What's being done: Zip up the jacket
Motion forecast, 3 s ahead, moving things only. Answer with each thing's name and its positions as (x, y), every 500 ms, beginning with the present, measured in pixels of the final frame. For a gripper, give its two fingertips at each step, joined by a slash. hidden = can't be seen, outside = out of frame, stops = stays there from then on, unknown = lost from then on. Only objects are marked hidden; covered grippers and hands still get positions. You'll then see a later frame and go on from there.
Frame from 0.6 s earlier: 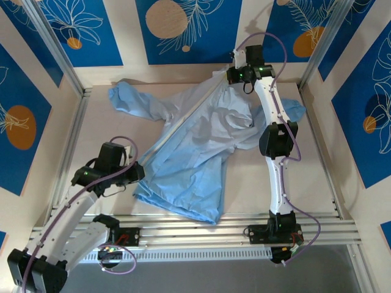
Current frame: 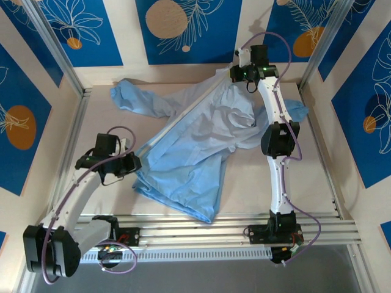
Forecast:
robot's left gripper: (139, 165)/(139, 165) (121, 142)/(135, 137) (107, 136)/(129, 131) (106, 144)/(128, 142) (111, 147)/(132, 146) (115, 144)/(135, 144) (116, 140)/(136, 140)
robot's right gripper: (232, 72)/(232, 72) (226, 72)/(241, 69) (226, 100)/(245, 95) (250, 134)/(271, 135) (252, 134)/(272, 135) (248, 138)/(268, 138) (248, 136)/(267, 136)

